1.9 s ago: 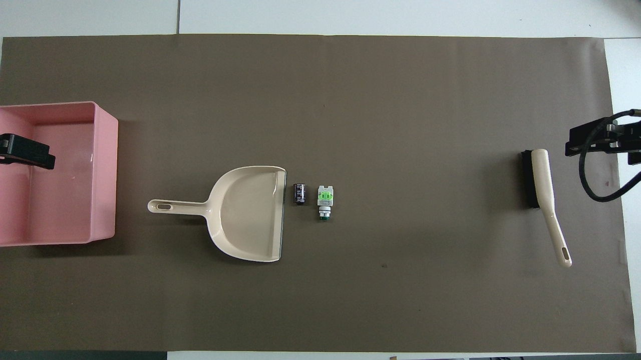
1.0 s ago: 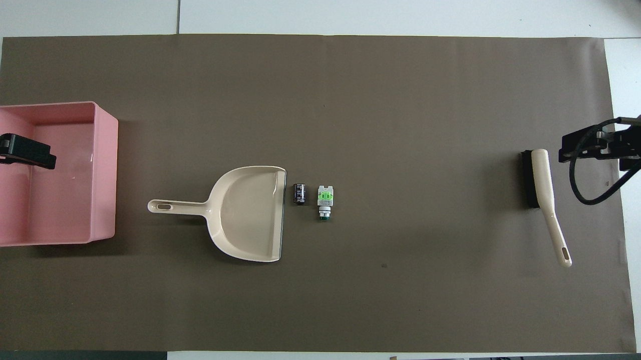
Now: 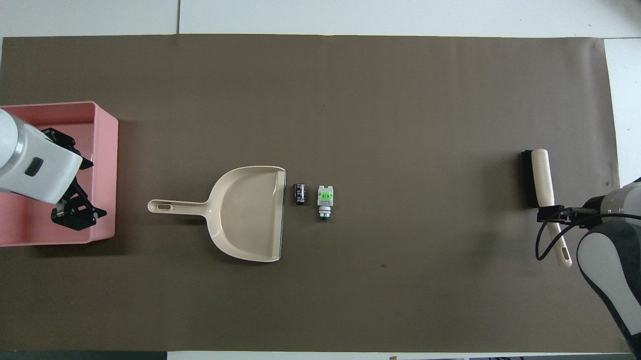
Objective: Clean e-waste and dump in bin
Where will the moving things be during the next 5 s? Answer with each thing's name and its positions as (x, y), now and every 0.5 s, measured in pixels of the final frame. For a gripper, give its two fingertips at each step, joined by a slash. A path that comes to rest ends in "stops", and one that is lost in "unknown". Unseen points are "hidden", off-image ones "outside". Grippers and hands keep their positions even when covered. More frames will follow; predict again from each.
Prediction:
beige dustpan: (236, 213) (236, 213) (236, 213) (236, 213) (237, 209) (234, 203) (235, 202) (241, 204) (243, 204) (243, 202) (222, 197)
beige hand brush with black bristles: (544, 197) (544, 197) (544, 197) (543, 196) (529, 187) (444, 192) (393, 189) (348, 198) (300, 210) (273, 218) (317, 205)
black capacitor: (299, 194) (299, 194) (299, 194) (299, 194) (299, 194) (299, 194) (299, 194) (299, 194) hidden hidden (219, 181)
green and white push-button switch: (325, 202) (325, 202) (325, 202) (325, 202) (325, 202) (325, 202) (325, 202) (323, 203) (286, 220) (256, 230) (231, 226)
robot's left gripper: (97, 211)/(85, 166) (140, 222)/(136, 181) (181, 226)/(177, 192) (185, 228)/(183, 195) (187, 217)/(186, 203) (183, 209)/(182, 196) (183, 209)/(183, 195) (194, 209)/(194, 196) (195, 211)/(195, 198) (195, 211)/(194, 198) (191, 207)/(192, 194)
robot's right gripper: (584, 223)/(544, 217) (575, 229)/(537, 225) (569, 228)/(539, 227) (557, 229)/(547, 228) (550, 220)/(539, 220) (460, 223)/(449, 224) (408, 220)/(397, 221) (363, 226)/(353, 228) (319, 240)/(309, 242) (285, 255)/(276, 257) (305, 243)/(294, 244)

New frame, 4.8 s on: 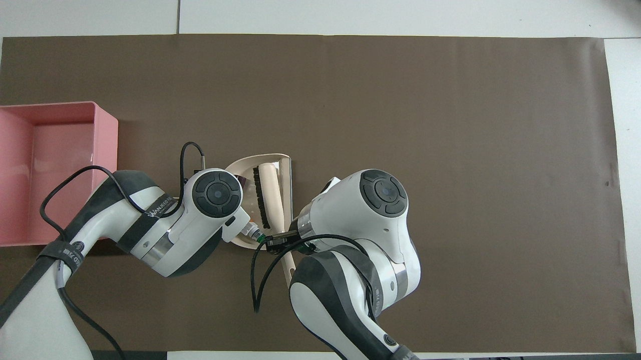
beige dustpan: (241, 202) (186, 187) (108, 169) (20, 155) (2, 164) (4, 171) (4, 179) (5, 180) (63, 185) (165, 193) (220, 198)
beige hand brush with black bristles: (273, 213) (399, 190) (504, 179) (549, 188) (551, 192) stops
black capacitor: (238, 185) (183, 172) (105, 156) (32, 142) hidden hidden hidden hidden hidden hidden hidden
green and white push-button switch: (250, 230) (193, 219) (116, 206) (24, 199) hidden hidden (76, 199) (84, 169) hidden (88, 152) (88, 152)
robot's left gripper: (195, 208)/(195, 195) (163, 200)/(164, 187) (58, 186)/(57, 171) outside outside outside outside outside outside (102, 193)/(104, 179) (184, 197)/(185, 184)
robot's right gripper: (287, 248)/(277, 250) (392, 219)/(380, 219) (532, 208)/(520, 209) (572, 218)/(562, 219) (572, 222)/(561, 223) (611, 188)/(577, 191) outside/(600, 149) outside/(617, 151) outside/(598, 150) outside/(596, 152) outside/(589, 153)

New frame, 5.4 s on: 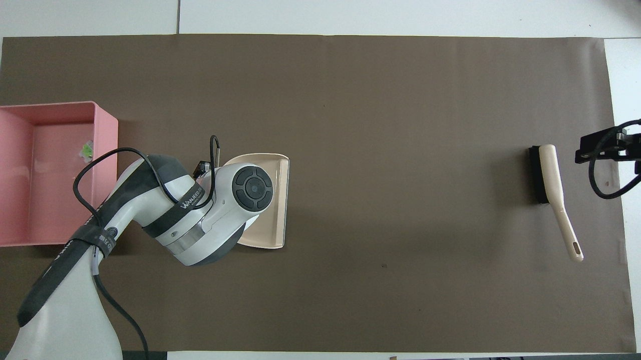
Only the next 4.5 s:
robot's left gripper: (190, 199)/(191, 186) (191, 200)/(193, 184) (155, 214)/(138, 177) (125, 197)/(81, 186) (57, 175)/(4, 174) (39, 165)/outside (43, 173)/outside stops

